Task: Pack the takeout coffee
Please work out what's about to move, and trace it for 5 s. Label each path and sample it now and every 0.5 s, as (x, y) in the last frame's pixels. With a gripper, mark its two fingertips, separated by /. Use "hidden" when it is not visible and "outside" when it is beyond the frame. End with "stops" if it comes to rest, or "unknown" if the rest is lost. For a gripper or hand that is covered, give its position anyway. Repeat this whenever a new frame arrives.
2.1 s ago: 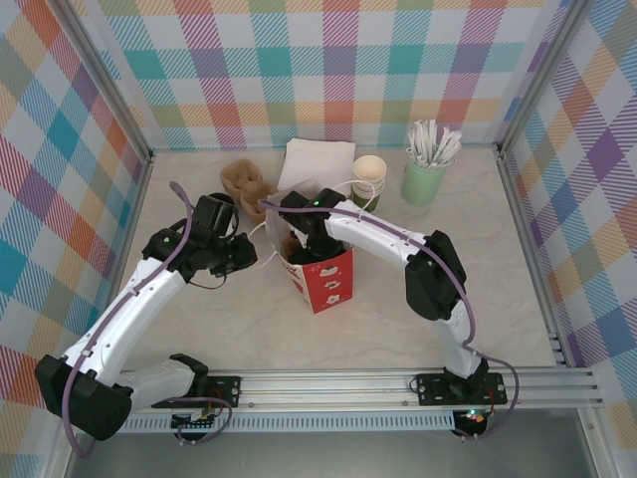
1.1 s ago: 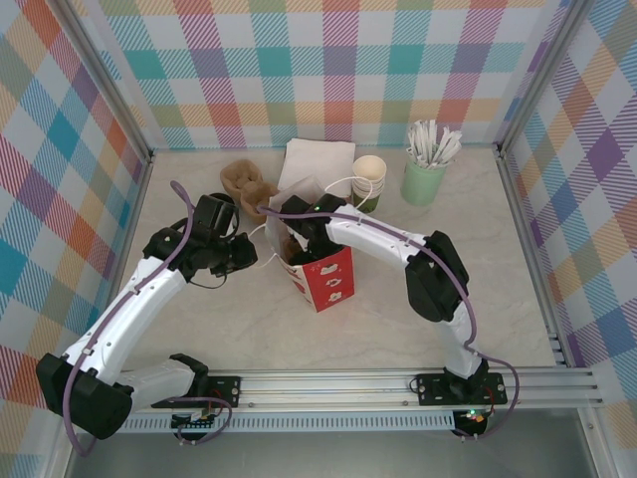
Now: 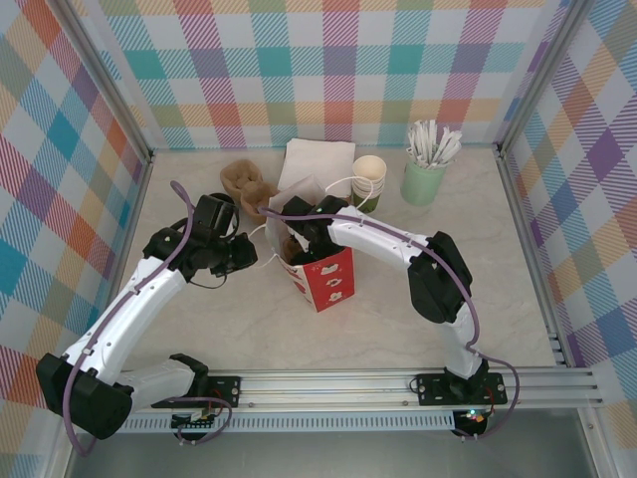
robot's right gripper: (306, 282)/(331, 267) (305, 282)/(332, 267) (304, 282)/(335, 265) (302, 278)/(333, 261) (302, 278)/(333, 261) (302, 278)/(333, 261) (301, 277)/(332, 260) (298, 270)/(330, 254) (298, 268)/(332, 253) (299, 269)/(332, 254) (299, 257)/(334, 242)

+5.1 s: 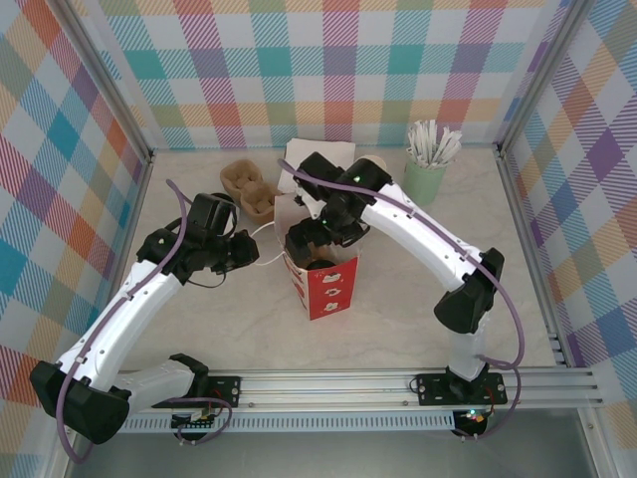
robot's left gripper: (251, 254)/(255, 252) (250, 253)/(254, 252) (251, 253)/(255, 252) (248, 250)/(257, 247) (232, 230)/(259, 222) (198, 243)/(233, 232) (182, 272)/(219, 257) stops
robot's right gripper: (299, 254)/(334, 239) (310, 233)/(346, 218) (353, 212)/(373, 208) (408, 219)/(421, 220) (413, 231)/(427, 233) (411, 213)/(427, 215) (428, 162)/(445, 164) (419, 165)/(434, 166) (419, 164)/(431, 165) (425, 166)/(427, 166) (430, 167)/(430, 167)

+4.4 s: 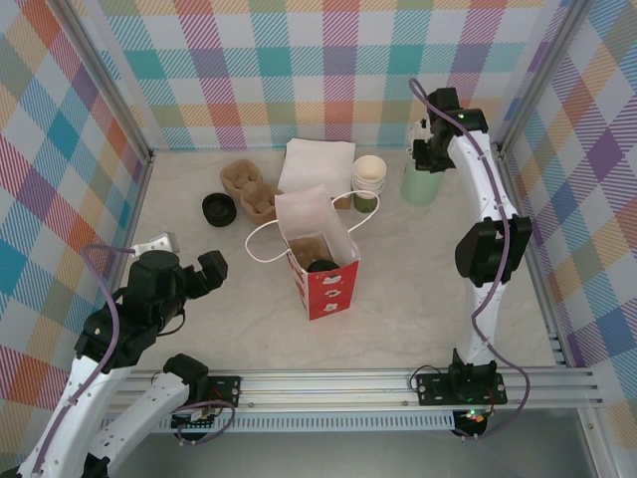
white wrapped straw: hidden hidden (425, 166) (418, 167) (411, 168) (371, 179) (330, 214) (305, 231) (310, 240) (316, 249) (321, 258)
robot's left gripper: (180, 272)/(218, 257) (181, 272)/(218, 257) (181, 272)/(218, 257) (184, 270)/(221, 255) (179, 273)/(216, 255) (174, 277)/(210, 257) (174, 278)/(210, 258) (178, 277)/(214, 257) (187, 267)/(222, 247) (179, 243)/(208, 222) (194, 226)/(216, 214)
robot's right gripper: (423, 166)/(428, 166) (429, 167)/(429, 167) (441, 159)/(441, 159) (459, 162)/(459, 162) (458, 186)/(458, 186) (416, 191)/(416, 191) (367, 210)/(367, 210) (326, 222)/(328, 221) (324, 211)/(342, 203) (357, 219)/(389, 203) (366, 220)/(404, 201)

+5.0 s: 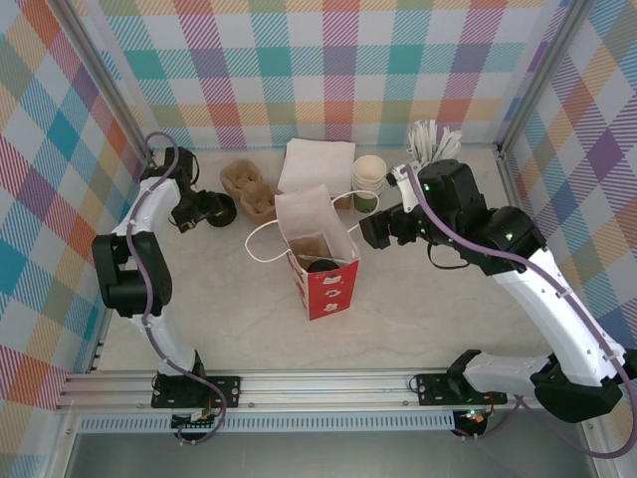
red paper bag: (317, 253) (317, 253) (317, 253) (318, 252) (337, 246) (356, 241) stops
coffee cup with black lid: (321, 274) (321, 274) (321, 274) (322, 274) (340, 269) (357, 264) stops
brown pulp cup carrier: (316, 265) (316, 265) (316, 265) (316, 265) (334, 259) (352, 253) stops
white wrapped straw: (321, 258) (321, 258) (321, 258) (321, 258) (340, 253) (358, 249) stops
robot's left gripper: (194, 226)/(216, 214) (206, 209)/(226, 196) (224, 209)/(245, 196) (224, 204)/(245, 191) (235, 197)/(256, 185) (264, 191)/(285, 181) (273, 176)/(290, 168) (283, 179)/(299, 172) (276, 180)/(295, 174) (279, 182)/(295, 176) (281, 186)/(297, 179)
robot's right gripper: (366, 220)/(404, 201) (363, 221)/(400, 201) (356, 224)/(392, 212) (341, 236)/(354, 235) (374, 227)/(374, 227) (383, 230)/(392, 230) (389, 225)/(419, 223) (396, 221)/(429, 218) (395, 223)/(427, 220) stops

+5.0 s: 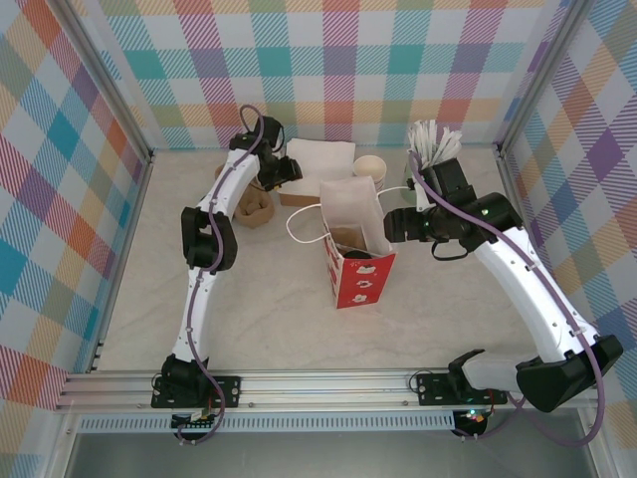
robot's left gripper: (281, 185)/(297, 179) (280, 186)/(298, 179) (280, 186)/(297, 181) (281, 187)/(296, 185) (282, 188)/(291, 187) (282, 188)/(290, 188) (285, 189)/(286, 189) (286, 185)/(287, 185) (281, 175)/(282, 175) (281, 186)/(291, 185) (281, 188)/(292, 186)

